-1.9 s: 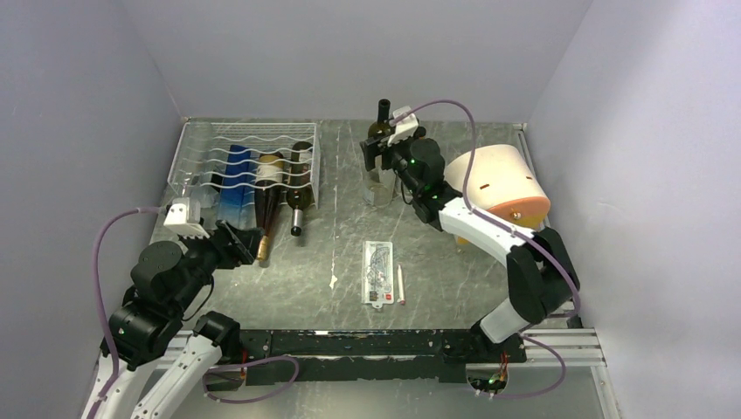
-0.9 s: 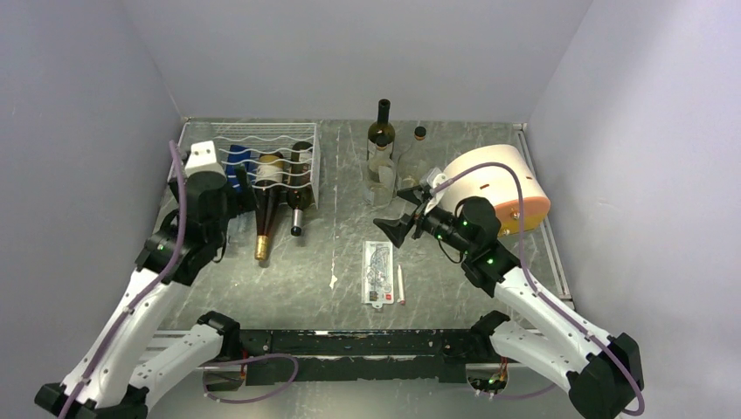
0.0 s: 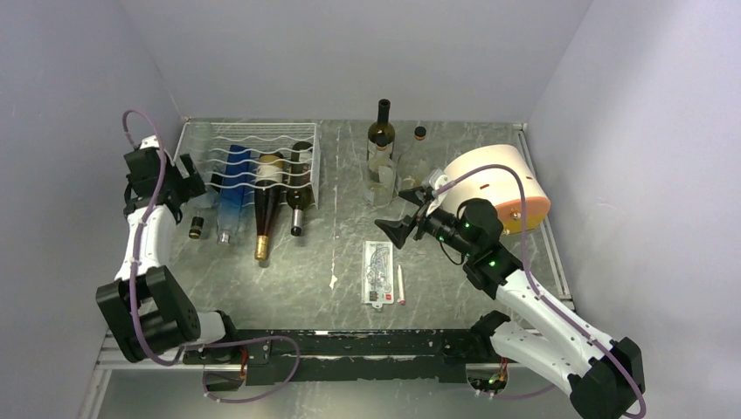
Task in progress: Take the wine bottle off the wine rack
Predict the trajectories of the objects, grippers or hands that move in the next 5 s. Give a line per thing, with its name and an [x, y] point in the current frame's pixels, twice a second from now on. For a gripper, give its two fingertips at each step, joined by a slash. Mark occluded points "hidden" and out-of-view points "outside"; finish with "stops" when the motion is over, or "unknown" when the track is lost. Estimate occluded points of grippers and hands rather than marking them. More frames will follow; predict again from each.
clear empty glass bottle: [193, 164] [193, 164] [193, 164] [193, 164] [193, 164] [193, 164] [195, 165] [217, 166] [248, 179] [281, 201] [284, 235]
robot's left gripper: [165, 198]/[198, 186] [179, 198]/[206, 187] [185, 196]/[211, 184] [177, 178]/[201, 165] [187, 177]/[212, 165] [189, 165]/[214, 158] [194, 168]/[214, 162] [214, 170]/[229, 161] [263, 195]/[271, 184] [289, 214]/[295, 201] [287, 247]/[293, 227]
robot's right gripper: [376, 219]/[398, 192] [376, 220]/[398, 193] [375, 221]/[397, 194] [375, 221]/[397, 193] [374, 222]/[396, 194] [374, 222]/[396, 194] [374, 223]/[396, 196] [374, 207]/[399, 188] [374, 211]/[399, 196] [336, 231]/[358, 203] [290, 285]/[293, 243]

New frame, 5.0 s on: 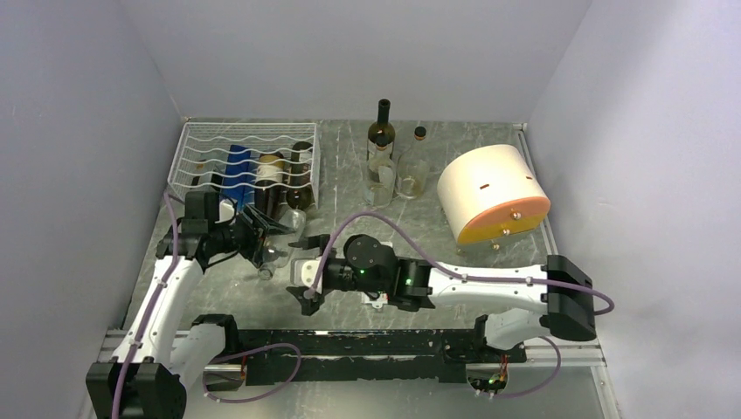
clear empty glass bottle: [284, 238] [285, 241] [285, 243] [301, 253] [322, 257] [364, 225] [404, 196] [412, 188] stops
robot's left gripper: [287, 251]/[293, 231] [285, 255]/[292, 235] [287, 256]/[293, 236] [288, 261]/[295, 230] [271, 234]/[285, 212] [250, 208]/[272, 204] [236, 208]/[265, 207] [225, 215]/[258, 215] [230, 216]/[261, 216] stops
robot's right gripper: [286, 287]/[288, 246] [264, 294]/[262, 261] [260, 279]/[258, 258] [262, 272]/[262, 258] [296, 248]/[301, 234] [356, 188]/[367, 180] [396, 170]/[408, 168] [405, 162]/[416, 160] [408, 156]/[419, 155] [406, 156]/[425, 155] [400, 162]/[436, 157]

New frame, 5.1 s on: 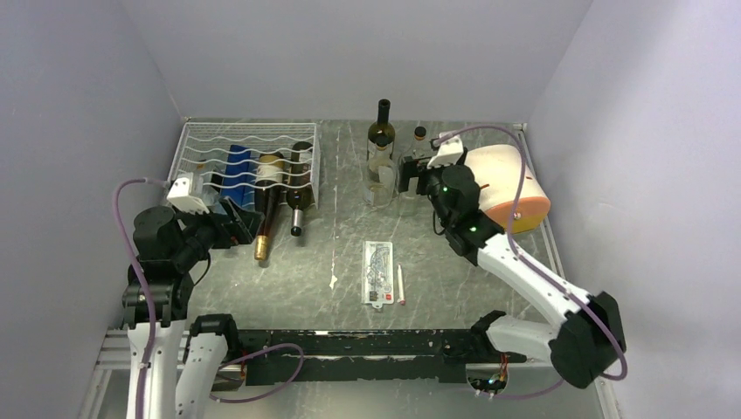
dark green labelled wine bottle: [300, 183] [300, 183] [300, 183] [300, 183] [300, 183] [298, 190] [296, 208] [295, 228] [298, 249] [296, 258] [295, 264]
robot's left gripper: [232, 216]/[261, 213] [228, 214]/[256, 209] [264, 227]/[290, 222] [277, 228]/[308, 225] [291, 222]/[305, 223] [291, 223]/[300, 224] [287, 242]/[296, 241] [291, 265]/[300, 263] [290, 290]/[299, 287] [284, 304]/[293, 301] [284, 304]/[293, 301]
robot's right gripper: [401, 163]/[437, 158] [377, 196]/[408, 182] [344, 224]/[372, 201] [357, 223]/[386, 200] [369, 229]/[399, 206] [369, 229]/[399, 206] [367, 231]/[397, 208] [361, 234]/[389, 211] [328, 273]/[339, 236] [299, 293]/[288, 257] [285, 293]/[277, 259]

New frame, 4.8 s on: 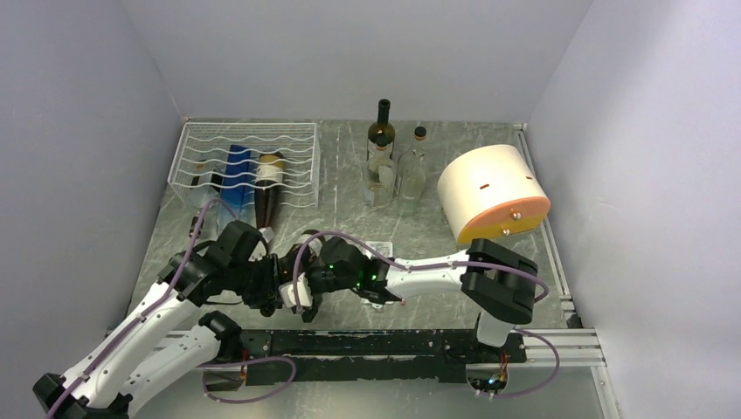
dark green labelled wine bottle: [294, 264] [297, 265] [318, 256] [352, 227] [368, 203] [373, 203] [378, 202] stops
robot's left gripper: [285, 304]/[293, 302] [280, 302]/[297, 298] [256, 245]/[288, 241] [235, 241]/[267, 234] [236, 239]/[268, 232] [238, 238]/[270, 231] [239, 238]/[271, 231] [240, 238]/[273, 231] [244, 238]/[277, 231] [264, 233]/[295, 226] [302, 203]/[327, 195]
robot's right gripper: [288, 297]/[276, 262] [285, 291]/[280, 259] [301, 278]/[309, 245] [337, 216]/[362, 199] [353, 195]/[381, 186] [363, 191]/[391, 186] [363, 191]/[391, 186] [364, 188]/[398, 181] [374, 194]/[408, 183] [381, 210]/[414, 191] [394, 218]/[427, 198]

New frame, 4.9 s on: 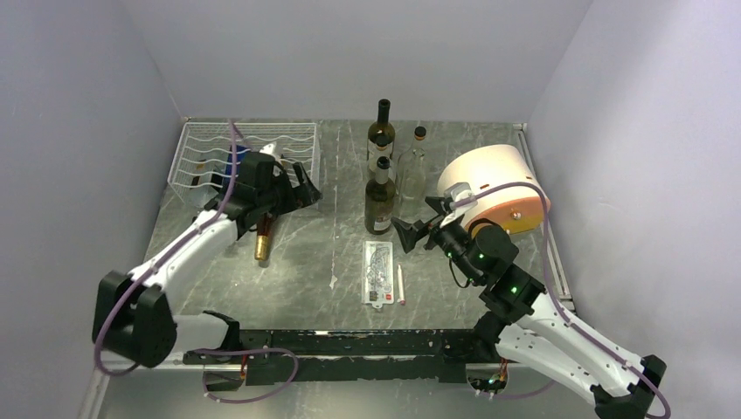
blue square bottle: [234, 191] [235, 190] [242, 187] [245, 185] [245, 185] [245, 186] [245, 186] [250, 201] [256, 225] [259, 241] [260, 253]
gold-foil wine bottle: [267, 199] [268, 197] [276, 189] stops
robot's left gripper: [295, 205]/[321, 197] [312, 188]/[333, 180] [322, 167]/[341, 158] [299, 164]/[321, 158] [239, 203]/[271, 197] [234, 209]/[265, 206] [236, 206]/[262, 203] [241, 227]/[262, 220] [243, 244]/[263, 234] [244, 265]/[265, 255] [242, 279]/[263, 271]
robot's right gripper: [393, 217]/[425, 197] [398, 220]/[431, 202] [398, 221]/[430, 203] [397, 224]/[430, 205] [397, 225]/[429, 207] [400, 224]/[432, 206] [399, 225]/[432, 207] [397, 226]/[429, 208] [386, 235]/[415, 213] [337, 280]/[348, 239] [283, 281]/[282, 241]

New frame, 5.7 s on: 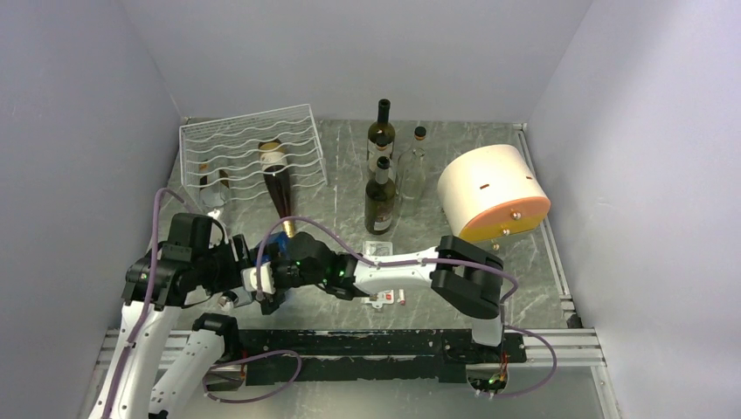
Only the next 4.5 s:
blue square bottle: [262, 269] [266, 269] [282, 263] [306, 236] [325, 202] [322, 190] [327, 188] stops
robot's left gripper: [240, 283]/[261, 276] [230, 266]/[263, 258] [198, 222]/[234, 212] [201, 231]/[235, 218] [209, 240]/[242, 228] [209, 243]/[241, 231] [209, 244]/[241, 232] [211, 245]/[243, 232] [218, 239]/[251, 225] [217, 216]/[249, 205]
robot's right gripper: [250, 296]/[243, 260] [251, 288]/[249, 259] [265, 278]/[271, 249] [292, 238]/[312, 220] [309, 191]/[332, 182] [310, 178]/[333, 173] [312, 178]/[336, 173] [306, 171]/[342, 164] [315, 176]/[353, 161] [344, 233]/[375, 210]

